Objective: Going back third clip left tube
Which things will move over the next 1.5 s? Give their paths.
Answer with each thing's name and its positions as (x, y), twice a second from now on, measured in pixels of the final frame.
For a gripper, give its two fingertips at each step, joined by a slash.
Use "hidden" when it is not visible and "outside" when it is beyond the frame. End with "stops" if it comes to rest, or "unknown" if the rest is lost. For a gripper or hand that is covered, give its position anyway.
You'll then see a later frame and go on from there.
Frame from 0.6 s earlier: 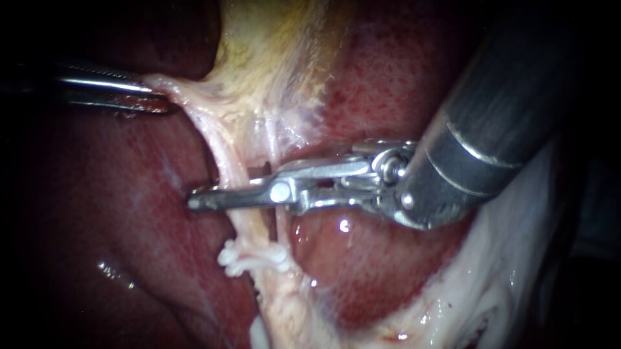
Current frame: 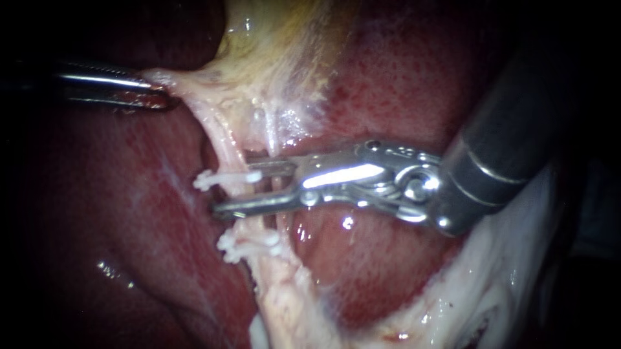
white surgical clip: (226, 179) (224, 179) (223, 178) (243, 181)
pale tissue tube: (237, 180) (235, 180) (235, 180) (252, 184)
left gripper: (171, 86)/(177, 103) (169, 86)/(175, 103) (169, 86)/(175, 103) (191, 96)/(196, 112)
right gripper: (221, 166)/(211, 209) (290, 159)/(287, 221) (358, 170)/(361, 238) (378, 169)/(379, 237)

